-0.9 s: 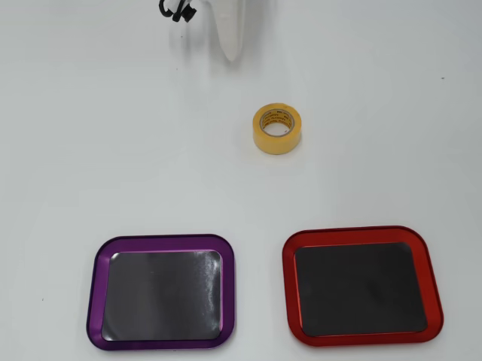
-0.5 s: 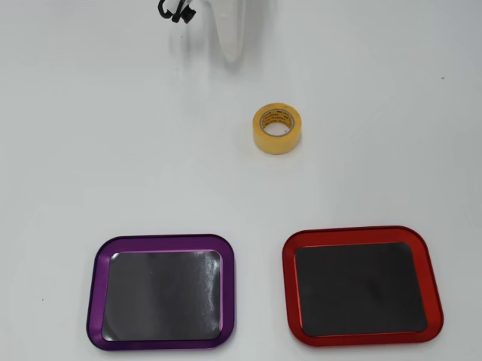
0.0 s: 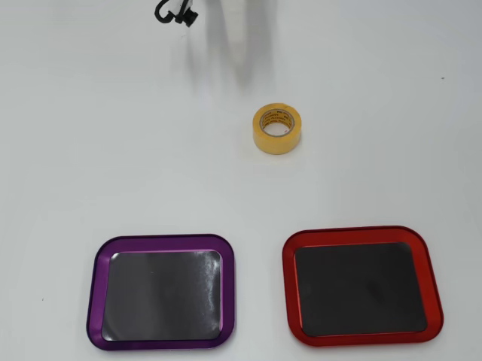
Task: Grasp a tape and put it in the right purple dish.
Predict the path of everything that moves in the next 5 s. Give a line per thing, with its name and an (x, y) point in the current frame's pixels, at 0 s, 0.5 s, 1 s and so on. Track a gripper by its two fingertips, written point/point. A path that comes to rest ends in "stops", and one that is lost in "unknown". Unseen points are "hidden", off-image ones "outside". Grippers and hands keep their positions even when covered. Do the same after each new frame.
yellow tape roll: (277, 129) (277, 129) (277, 129) (277, 127) (276, 120) (275, 112) (288, 121) (319, 156) (351, 191) (424, 207) (388, 224)
gripper: (238, 56)/(238, 56) (271, 54)/(274, 56) (282, 94)/(296, 110) (260, 104)/(271, 120) (262, 108)/(273, 124) (262, 110)/(263, 111) (283, 97)/(283, 97) (315, 79)/(315, 78) (338, 190)/(338, 190) (410, 210)/(411, 210) (399, 227)/(400, 228)

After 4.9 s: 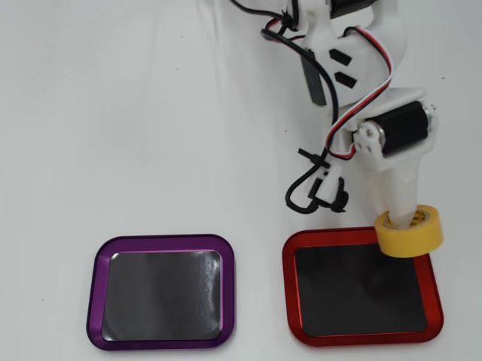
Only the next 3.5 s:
yellow tape roll: (408, 231) (305, 196) (211, 228) (148, 270) (138, 305) stops
gripper: (401, 227)/(402, 227) (304, 190)/(304, 190) (134, 195)/(134, 195) (154, 242)/(154, 242) (160, 236)/(156, 246) (148, 54)/(141, 54) (198, 19)/(194, 17) (214, 60)/(211, 62)

